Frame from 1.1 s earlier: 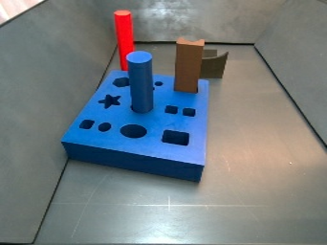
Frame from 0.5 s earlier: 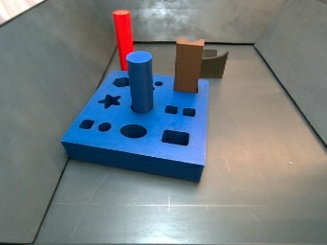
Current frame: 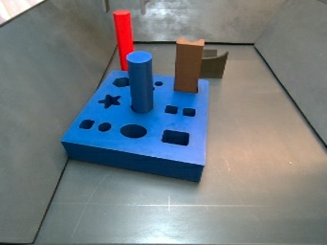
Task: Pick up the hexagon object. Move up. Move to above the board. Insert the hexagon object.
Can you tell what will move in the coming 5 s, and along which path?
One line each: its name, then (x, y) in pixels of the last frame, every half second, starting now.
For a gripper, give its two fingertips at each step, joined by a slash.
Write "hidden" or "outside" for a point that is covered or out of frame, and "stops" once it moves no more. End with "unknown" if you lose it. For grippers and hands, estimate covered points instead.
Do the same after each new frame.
red hexagonal peg: (124, 41) (124, 41) (124, 39) (123, 37) (122, 35) (119, 19) (113, 7) (109, 0) (106, 0) (108, 0) (123, 0)
gripper: (143, 14)/(111, 12) (136, 28)/(108, 24) (130, 32)/(118, 30) (127, 31)/(114, 30) (129, 27)/(115, 26) (125, 10)/(111, 8) outside outside outside outside outside

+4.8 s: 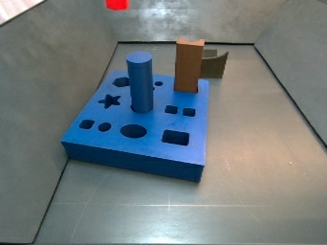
red hexagonal peg: (114, 0) (131, 1) (127, 4) (114, 17) (107, 36) (111, 44) (117, 44) (118, 46) (120, 49) (124, 59) (128, 66)
gripper: outside outside outside (123, 1)/outside (113, 31)/(96, 27) (122, 37)/(105, 34) (126, 37)/(108, 34) (128, 38)/(110, 35) (131, 40)/(112, 37) (134, 51)/(117, 48) (137, 58)/(120, 55)

